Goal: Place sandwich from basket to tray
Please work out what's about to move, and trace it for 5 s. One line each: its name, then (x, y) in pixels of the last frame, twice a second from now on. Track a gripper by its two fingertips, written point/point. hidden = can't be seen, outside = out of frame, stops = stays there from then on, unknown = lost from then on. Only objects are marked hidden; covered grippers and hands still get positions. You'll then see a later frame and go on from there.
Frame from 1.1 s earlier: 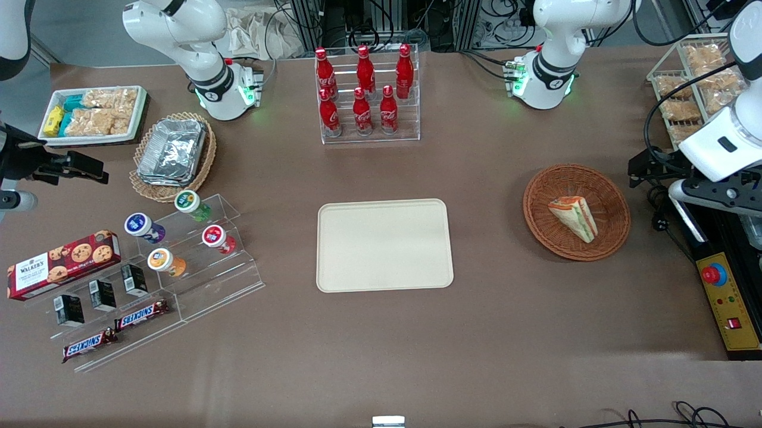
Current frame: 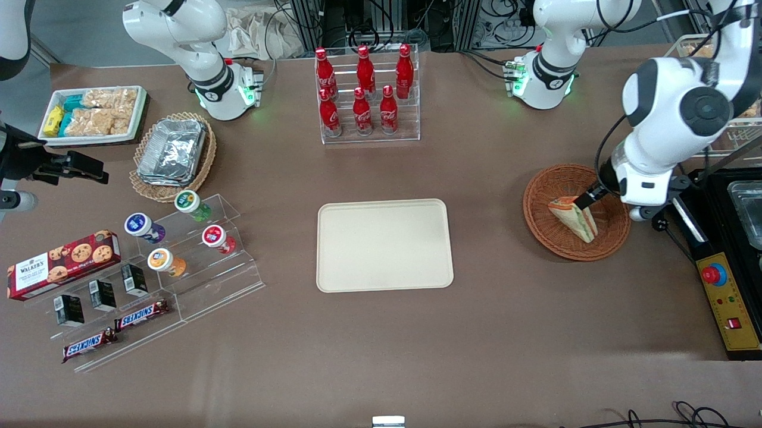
wrapped triangular sandwich: (575, 218) (575, 218) (575, 218) (591, 217) (609, 217) (589, 219) (511, 228) (453, 243) (440, 248) (430, 253) (430, 253)
gripper: (580, 205)/(606, 183) (566, 209)/(586, 186) (568, 217)/(587, 194) (570, 217)/(580, 205) (598, 212)/(604, 206) (594, 213)/(602, 207) (495, 214)/(503, 211) (435, 229)/(443, 229) (431, 240)/(438, 239) (425, 242)/(436, 241) (416, 244)/(448, 242)

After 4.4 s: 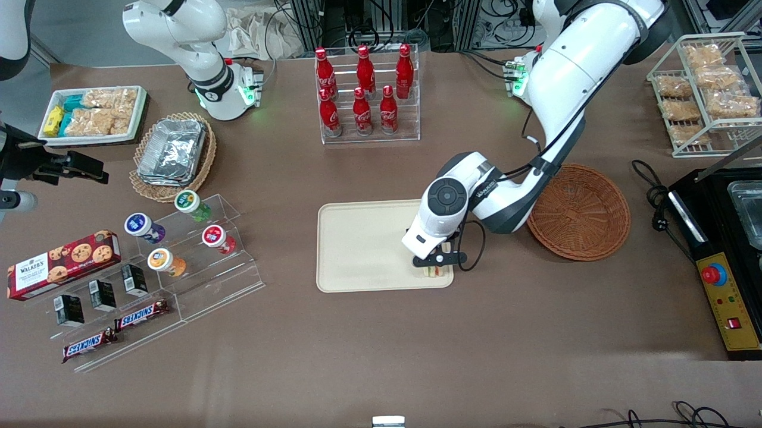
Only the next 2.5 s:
gripper: (426, 242)/(435, 241) (417, 244)/(447, 241) (424, 251)/(458, 246) (461, 237)/(500, 231) (554, 219)/(601, 220) (639, 209)/(689, 218)

